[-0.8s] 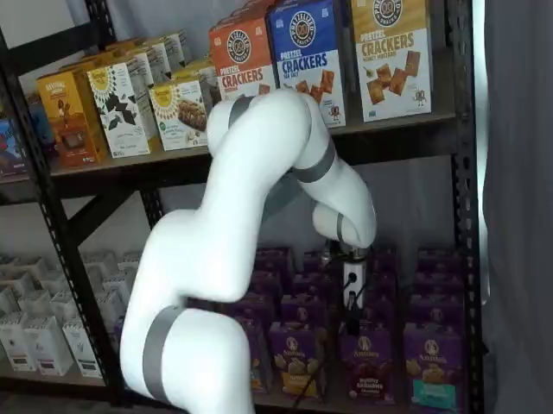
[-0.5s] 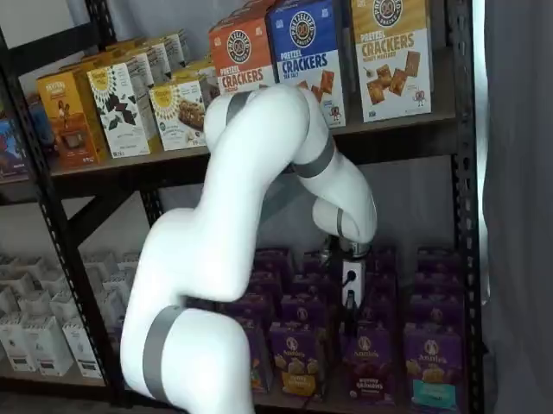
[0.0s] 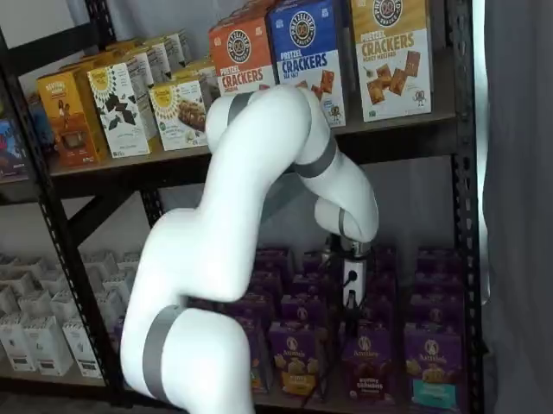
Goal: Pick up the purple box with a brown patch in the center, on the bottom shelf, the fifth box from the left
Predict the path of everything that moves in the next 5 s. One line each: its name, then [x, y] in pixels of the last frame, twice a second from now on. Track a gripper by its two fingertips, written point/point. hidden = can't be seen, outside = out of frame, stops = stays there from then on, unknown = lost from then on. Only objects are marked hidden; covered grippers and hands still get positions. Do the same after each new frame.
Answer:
gripper: [350, 332]/[354, 309] [354, 332]/[357, 310] [358, 333]/[361, 311] [360, 339]/[363, 317] [362, 343]/[365, 321] [363, 344]/[366, 327] [364, 344]/[366, 331] [365, 345]/[367, 332] [366, 345]/[368, 335] [367, 346]/[368, 337] [360, 346]/[361, 337]

